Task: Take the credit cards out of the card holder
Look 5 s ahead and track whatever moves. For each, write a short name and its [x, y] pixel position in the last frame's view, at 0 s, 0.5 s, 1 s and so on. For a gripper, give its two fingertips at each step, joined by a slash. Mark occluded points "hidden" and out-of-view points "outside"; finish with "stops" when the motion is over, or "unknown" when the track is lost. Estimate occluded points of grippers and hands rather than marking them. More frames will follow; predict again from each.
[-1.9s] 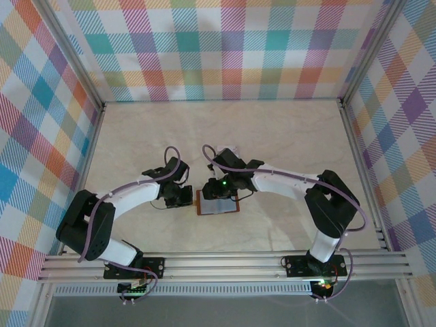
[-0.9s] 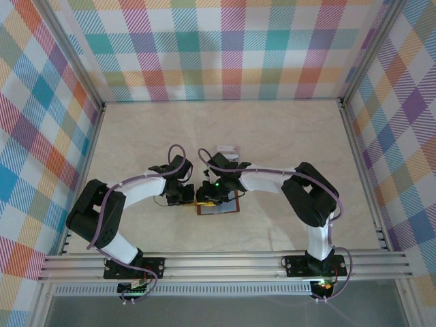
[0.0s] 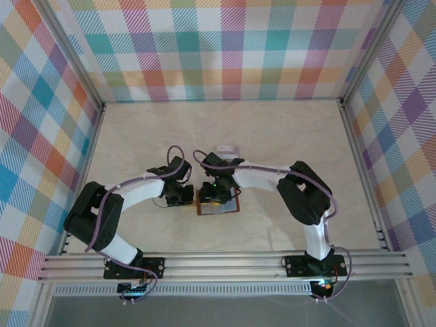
robot's left gripper: [188, 202]/[189, 202] [188, 202]/[189, 202] [187, 203]/[188, 203] [197, 198]/[197, 198] [201, 204]/[202, 204] [201, 204]/[201, 204] [201, 204]/[201, 204] [200, 204]/[200, 204] [202, 198]/[202, 198] [207, 202]/[207, 202] [206, 203]/[206, 203]
robot's right gripper: [204, 202]/[212, 202] [218, 203]/[231, 202] [232, 197]/[245, 195] [226, 192]/[236, 192] [212, 193]/[219, 193] [210, 197]/[215, 198] [210, 199]/[216, 199] [214, 198]/[220, 199] [214, 193]/[219, 194] [214, 193]/[219, 193] [215, 197]/[219, 197]

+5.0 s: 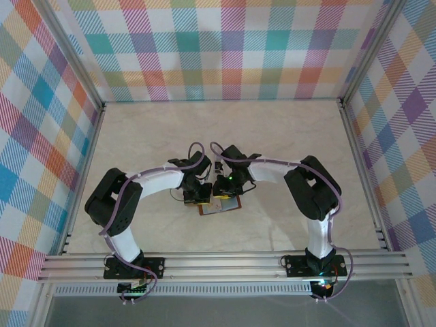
pale pink credit card: [213, 200] [219, 199] [226, 193] [227, 164] [226, 146] [227, 146] stops
robot's left gripper: [206, 203]/[206, 203] [206, 202]/[206, 202] [202, 203]/[202, 203] [196, 192]/[197, 192] [182, 193]/[183, 192] [178, 194]/[180, 193] [179, 195]/[181, 194] [179, 195]/[181, 194] [174, 189]/[180, 188] [148, 173]/[173, 170] [116, 174]/[139, 165]
robot's right gripper: [215, 196]/[219, 197] [215, 195]/[216, 195] [230, 190]/[231, 190] [232, 158]/[233, 158] [222, 139]/[222, 139] [223, 144]/[223, 144] [226, 150]/[226, 150] [226, 144]/[226, 139] [228, 139]/[232, 128] [248, 147]/[266, 132] [280, 164]/[302, 159]

